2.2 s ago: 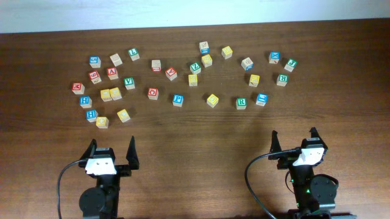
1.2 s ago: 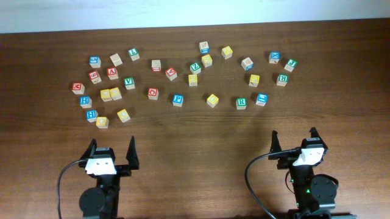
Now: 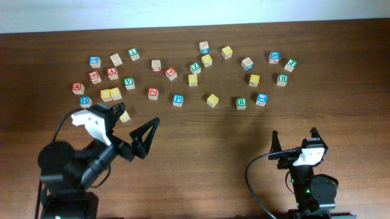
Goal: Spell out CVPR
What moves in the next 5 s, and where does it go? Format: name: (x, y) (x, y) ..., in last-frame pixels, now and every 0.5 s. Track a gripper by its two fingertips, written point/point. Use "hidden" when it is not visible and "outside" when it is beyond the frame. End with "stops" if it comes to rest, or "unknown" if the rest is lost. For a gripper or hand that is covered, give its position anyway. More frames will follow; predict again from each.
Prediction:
yellow C block: (124, 116) (124, 116) (124, 116) (128, 117) (149, 122) (170, 127) (174, 130) stops
robot's left gripper: (124, 104)/(154, 117) (105, 118)/(135, 104) (114, 120)/(137, 108) (121, 119)/(131, 114) (123, 117)/(128, 115) (153, 122)/(157, 120) (172, 133)/(177, 132) (169, 130)/(175, 130) (169, 131)/(175, 130) (158, 112)/(175, 110) (92, 93)/(121, 78)

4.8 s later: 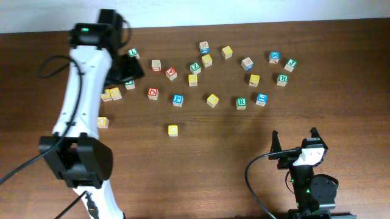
green V block: (129, 83) (129, 83) (129, 83) (133, 77) (137, 71) (175, 100) (199, 136) hidden hidden (186, 131) (186, 131)
robot's left gripper: (110, 91)/(139, 80) (94, 88)/(122, 74) (118, 78)/(137, 71) (123, 82)/(133, 79) (124, 85)/(130, 83) (176, 92)/(181, 90) (185, 128)/(191, 127) (181, 128)/(189, 128) (178, 122)/(188, 121) (91, 96)/(120, 80) (74, 108)/(101, 87)

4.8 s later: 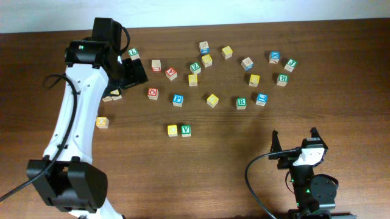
blue P block: (178, 100) (178, 100) (178, 100) (178, 100) hidden hidden hidden hidden (202, 136) hidden hidden
robot's left gripper: (111, 91)/(141, 79) (58, 122)/(82, 99) stops
robot's right gripper: (275, 132)/(307, 130) (265, 135)/(293, 129) (282, 129)/(314, 92) (189, 76)/(213, 63) (169, 97)/(189, 99) (176, 101)/(188, 101) (180, 101)/(186, 101) (199, 128)/(205, 127) (195, 127)/(202, 126) (218, 144)/(218, 144) (206, 152)/(207, 152)

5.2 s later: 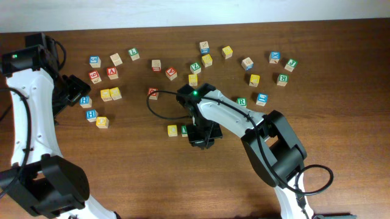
green R block: (241, 103) (241, 103) (241, 103) (241, 103) (241, 103) (241, 103) (241, 103) (241, 103) hidden hidden (214, 126)
robot's right gripper: (203, 149)/(204, 148) (199, 141)/(200, 141) (219, 94)/(247, 96) (233, 95)/(261, 98) (248, 97)/(281, 99) (239, 90)/(268, 93) (232, 103)/(255, 103) (231, 106)/(250, 105) (235, 107)/(245, 106) (238, 107)/(243, 107) (210, 129)/(216, 128)

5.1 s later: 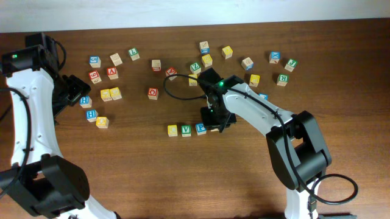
green R block: (214, 126) (214, 127) (214, 128) (214, 129) (214, 129) (214, 129) (214, 129) (214, 129) (212, 129) (206, 129) (204, 128)
robot's left gripper: (59, 123)/(83, 99) (59, 123)/(83, 99) (59, 123)/(83, 99) (59, 123)/(83, 99) (59, 123)/(83, 99) (59, 123)/(83, 99) (104, 125)/(131, 108) (152, 129)/(152, 129) (163, 133)/(163, 133) (166, 134)/(166, 134) (169, 134)/(169, 134)
robot's right gripper: (210, 128)/(216, 127) (211, 133)/(218, 132) (210, 132)/(216, 132) (204, 132)/(222, 132) (232, 114)/(243, 115) (236, 122)/(236, 122) (236, 122)/(236, 122) (228, 130)/(228, 130) (220, 132)/(220, 132) (211, 130)/(211, 130) (209, 129)/(209, 129)

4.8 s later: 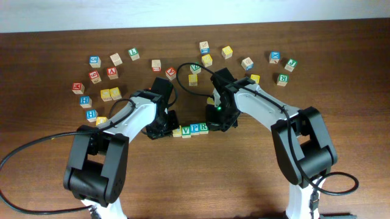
robot's left gripper: (170, 135)/(170, 135) (168, 132)/(168, 132) (170, 130)/(170, 130) (156, 137)/(158, 136) (177, 144)/(177, 144) (183, 142)/(183, 142) (187, 137)/(187, 137) (165, 138)/(165, 138) (163, 133)/(163, 133) (136, 129)/(136, 129) (135, 129)/(135, 129)
robot's right gripper: (209, 129)/(209, 129) (210, 131)/(210, 131) (210, 132)/(210, 132) (213, 130)/(213, 130) (209, 126)/(210, 126) (209, 126)/(212, 127) (210, 127)/(212, 127) (210, 127)/(213, 127) (222, 137)/(222, 137) (199, 142)/(199, 142) (187, 138)/(187, 138)

